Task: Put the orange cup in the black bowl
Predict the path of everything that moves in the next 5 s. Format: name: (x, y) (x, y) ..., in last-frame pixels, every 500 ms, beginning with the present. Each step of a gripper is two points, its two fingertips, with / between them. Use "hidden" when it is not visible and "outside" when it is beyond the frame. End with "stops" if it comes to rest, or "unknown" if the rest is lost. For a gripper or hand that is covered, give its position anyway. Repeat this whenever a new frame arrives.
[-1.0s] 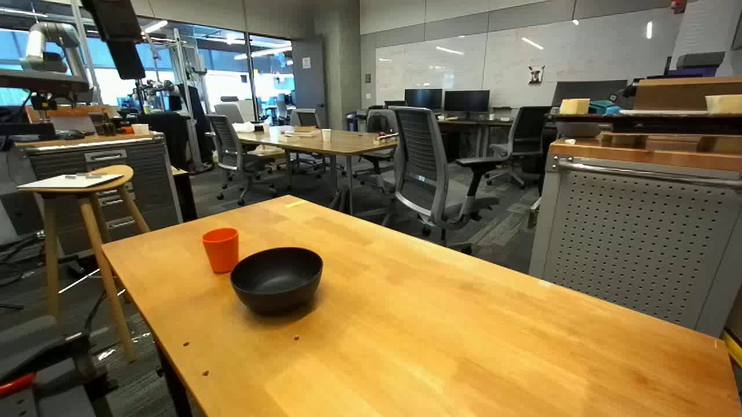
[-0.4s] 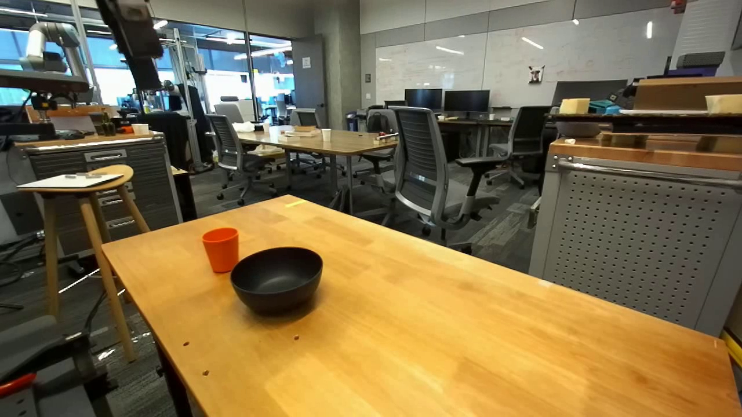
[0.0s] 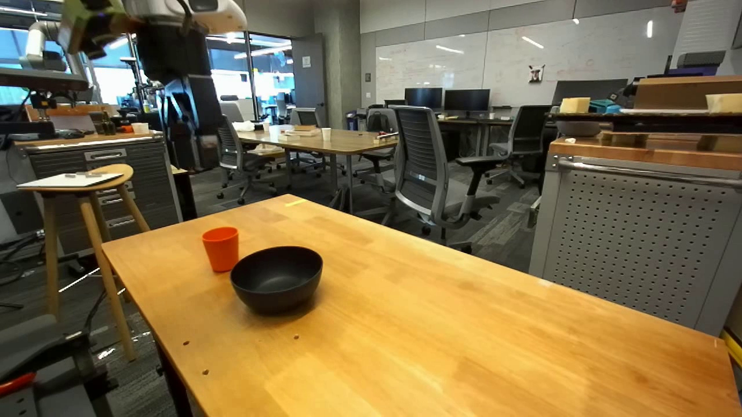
orange cup: (221, 250) (221, 250) (221, 250) (221, 250) (220, 251) (230, 245) (267, 222) (319, 202) (305, 246) (282, 261) (262, 274)
gripper: (211, 164)/(189, 166) (225, 223)/(197, 218) (238, 245)/(208, 239) (247, 250)/(216, 244) (242, 257)/(224, 253) (236, 255)/(234, 255) (280, 221)/(278, 221) (339, 195)/(337, 195) (313, 253)/(311, 252) (288, 277)/(286, 275) (272, 286)/(265, 278)

